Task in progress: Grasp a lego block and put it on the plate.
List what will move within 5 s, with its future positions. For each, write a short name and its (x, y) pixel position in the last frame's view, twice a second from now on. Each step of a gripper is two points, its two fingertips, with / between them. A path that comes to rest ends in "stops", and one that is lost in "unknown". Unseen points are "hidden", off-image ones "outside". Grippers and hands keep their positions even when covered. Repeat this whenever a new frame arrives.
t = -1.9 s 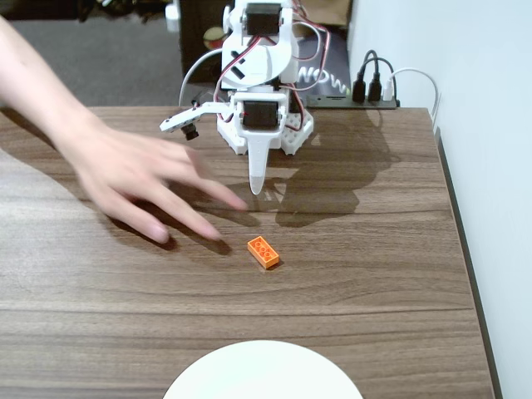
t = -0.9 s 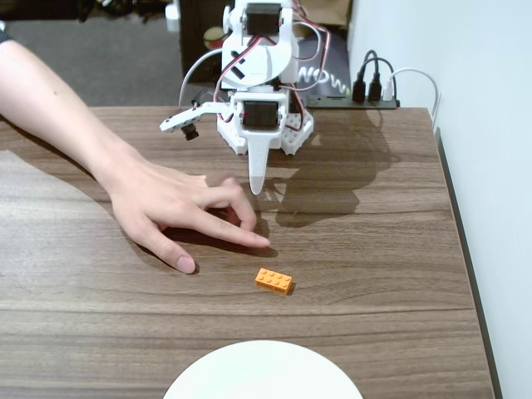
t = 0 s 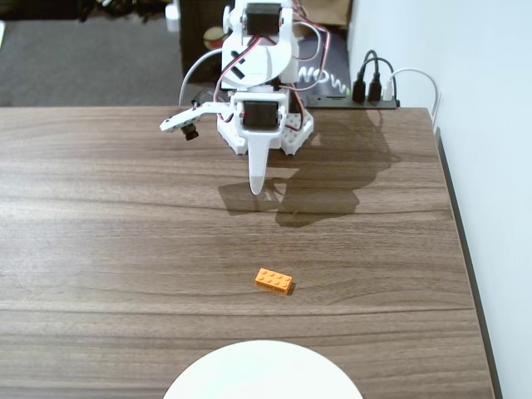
gripper: (256, 193)/(256, 193) (256, 193)/(256, 193) (256, 193)/(256, 193) (260, 193)/(260, 193) (253, 198)/(253, 198) (224, 211)/(224, 211) (212, 234)/(212, 234) (211, 254)/(212, 255) (221, 271)/(221, 271) (235, 284)/(235, 284) (250, 285)/(250, 285)

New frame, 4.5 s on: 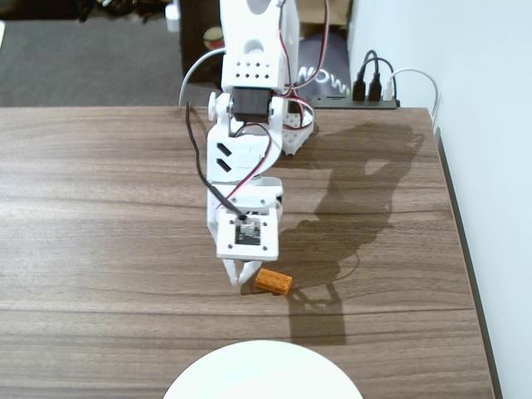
orange lego block: (274, 281) (276, 281) (280, 279) (281, 279) (281, 279) (281, 279) (281, 279) (280, 281) (280, 283) (280, 286) (282, 290)
gripper: (236, 285)/(236, 285) (250, 285)/(250, 285) (254, 266)/(254, 266) (243, 249)/(259, 248) (223, 242)/(275, 237) (228, 271)/(274, 255) (246, 289)/(280, 262) (254, 300)/(285, 271) (257, 302)/(281, 277) (258, 300)/(270, 288) (258, 298)/(265, 291)

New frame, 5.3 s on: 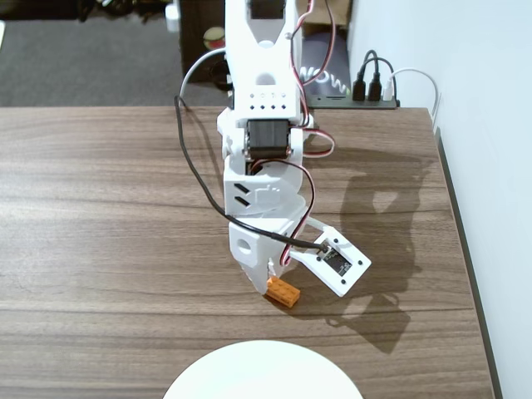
orange lego block: (283, 292) (282, 308) (282, 324) (282, 340) (259, 361) (258, 376) (261, 387) stops
gripper: (263, 294)/(270, 288) (275, 297)/(284, 293) (283, 314)/(296, 313) (279, 337)/(292, 338) (257, 356)/(269, 358) (256, 365)/(268, 368) (257, 362)/(277, 367) (250, 344)/(270, 349) (271, 293)/(271, 293) (281, 243)/(281, 243) (294, 202)/(295, 202)

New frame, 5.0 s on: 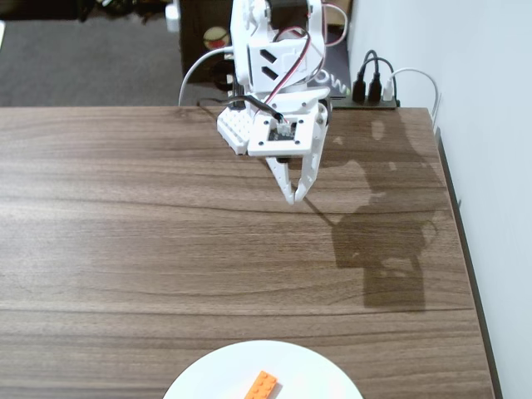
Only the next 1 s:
gripper: (294, 202)/(295, 202) (291, 183)/(291, 183) (276, 182)/(276, 182)

